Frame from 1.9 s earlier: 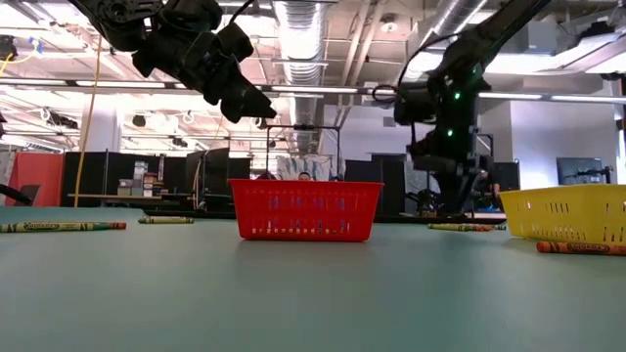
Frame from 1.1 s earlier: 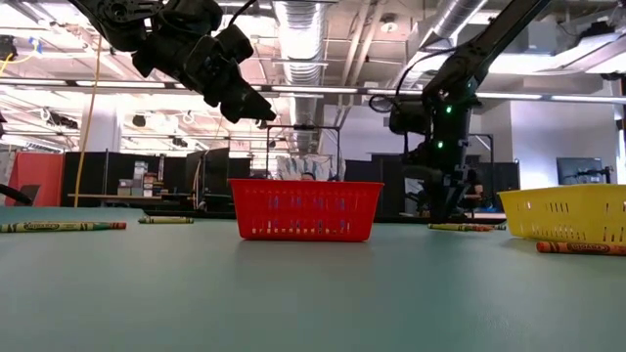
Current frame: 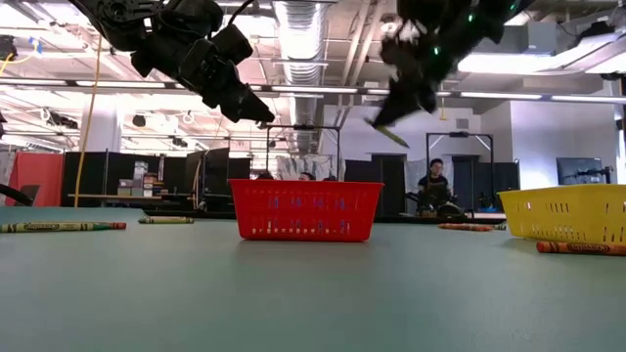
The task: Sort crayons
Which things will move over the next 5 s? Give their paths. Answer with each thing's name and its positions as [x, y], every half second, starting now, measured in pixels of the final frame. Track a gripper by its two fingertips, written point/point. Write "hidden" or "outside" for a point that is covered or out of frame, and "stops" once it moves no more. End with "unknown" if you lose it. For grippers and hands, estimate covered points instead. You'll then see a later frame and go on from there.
green crayon: [387, 134] [310, 71] [307, 137] [307, 182] [309, 224] [309, 232] stops
robot's left gripper: [274, 116]/[269, 108] [275, 104]/[267, 93] [267, 124]/[261, 113] [247, 136]/[243, 124] [179, 119]/[171, 103] [38, 136]/[22, 115] outside outside outside outside outside
robot's right gripper: [371, 124]/[371, 124] [300, 57]/[300, 57] [290, 119]/[290, 119] [307, 149]/[307, 151] [310, 147]/[309, 151] [316, 83]/[311, 96] [349, 3]/[337, 30] outside/[367, 1] outside outside/[372, 3] outside/[368, 7]

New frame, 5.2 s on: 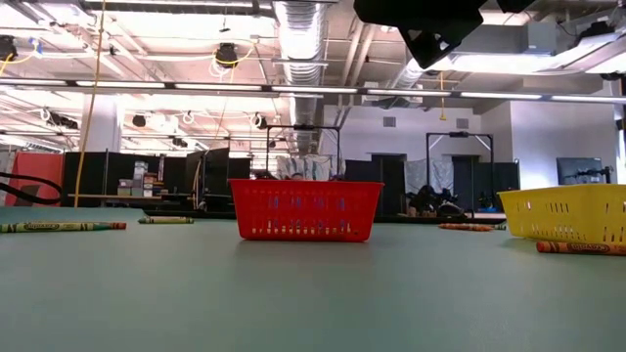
blue-grey crayon: hidden hidden hidden hidden hidden hidden hidden [69, 205] [208, 158] [285, 146] hidden
robot's left gripper: outside outside outside outside outside outside outside [103, 189]/[103, 189] [279, 116]/[279, 116] [308, 115]/[308, 115] [312, 174]/[312, 174]
robot's right gripper: outside/[368, 6] outside/[368, 6] outside/[366, 8] outside/[373, 12] outside/[380, 17] outside/[383, 15] outside/[390, 10] [418, 8]/[396, 36] [406, 109]/[390, 113] [443, 99]/[430, 103] [465, 126]/[458, 131]

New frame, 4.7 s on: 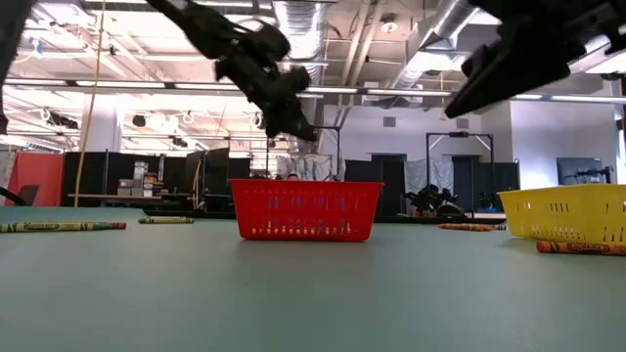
robot's left gripper: [314, 144]/[315, 144] [315, 176]/[315, 176] [314, 169]/[316, 167] [283, 147]/[284, 145] [216, 168]/[218, 168] [178, 196]/[181, 198] [180, 201]/[184, 203] [176, 220]/[179, 222] [177, 217]/[180, 219] [184, 210]/[187, 212] [184, 214]/[187, 215]
robot's right gripper: [461, 109]/[451, 114] [456, 144]/[451, 147] [456, 153]/[451, 156] [450, 145]/[447, 151] [442, 135]/[440, 141] [438, 129]/[436, 136] [440, 124]/[437, 131] [441, 128]/[439, 134] stops

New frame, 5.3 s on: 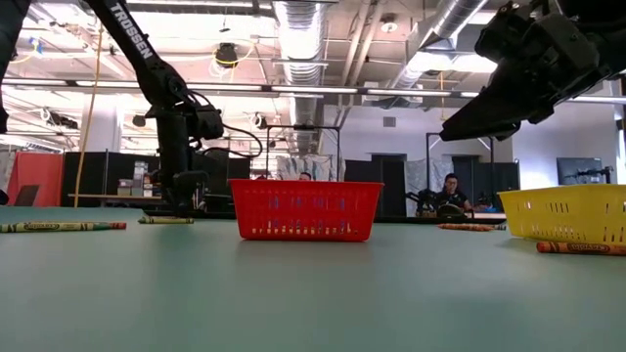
blue-grey crayon: [166, 219] [169, 218] [199, 204] [276, 166] [302, 148] [302, 151] [302, 159] [304, 170] [305, 181] hidden hidden
robot's left gripper: [181, 217]/[185, 218] [178, 223]/[180, 223] [218, 203]/[219, 203] [300, 153]/[300, 153] [313, 142]/[313, 141] [314, 145]/[314, 144] [321, 142]/[322, 141] [324, 170]/[324, 169] [318, 177]/[319, 177] [313, 180]/[315, 178] [299, 151]/[301, 148]
robot's right gripper: [445, 129]/[442, 136] [445, 129]/[442, 136] [444, 128]/[442, 136] [439, 131]/[438, 138] [444, 128]/[441, 135] [432, 94]/[430, 105] [388, 113]/[389, 124] [378, 91]/[378, 102] [375, 105]/[375, 114] [375, 106]/[375, 115] [387, 110]/[385, 119]

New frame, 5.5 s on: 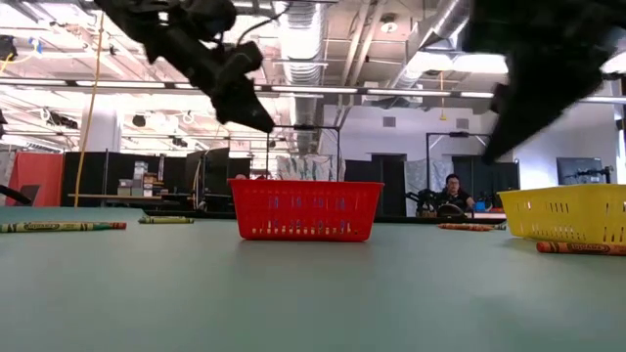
orange crayon: [589, 248] [589, 248] [589, 248] [589, 249] [574, 229] [550, 164] [560, 143] [582, 162] [568, 166] hidden hidden
robot's left gripper: [270, 128]/[272, 125] [260, 126]/[261, 123] [263, 119]/[264, 116] [238, 83]/[240, 79] [237, 79]/[238, 75] [237, 76]/[238, 72] [238, 71]/[239, 66] [216, 48]/[216, 42] [198, 63]/[199, 58] [198, 61]/[199, 57] [201, 96]/[203, 92]
robot's right gripper: [492, 155]/[487, 161] [558, 201]/[548, 203] [576, 239]/[563, 236] [580, 269]/[569, 264] [561, 251]/[560, 251] [496, 143]/[496, 143] [544, 140]/[544, 140] [557, 165]/[557, 165] [545, 167]/[546, 167] [567, 193]/[574, 193] [532, 160]/[543, 162]

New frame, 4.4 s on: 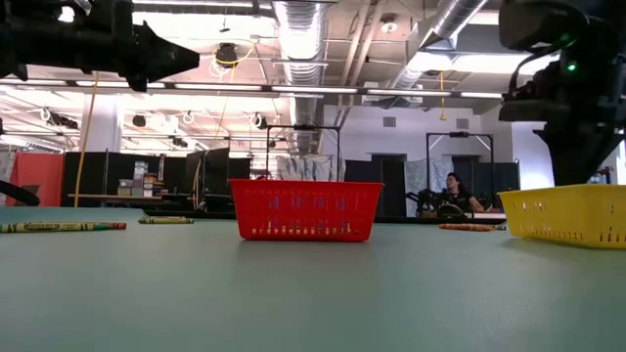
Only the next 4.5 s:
robot's left gripper: [198, 60]/[199, 56] [200, 88]/[201, 84] [196, 140]/[199, 137] [185, 187]/[190, 187] [175, 205]/[180, 208] [184, 207]/[188, 208] [182, 209]/[185, 210] [146, 197]/[147, 198] [125, 210]/[124, 210] [128, 225]/[125, 228]
robot's right gripper: [567, 193]/[571, 192] [546, 170]/[559, 171] [454, 103]/[457, 112] [448, 72]/[448, 83] [445, 77]/[443, 90] [444, 88]/[443, 99] [446, 89]/[444, 100] [447, 89]/[445, 99] [446, 90]/[443, 100] [442, 81]/[440, 92]

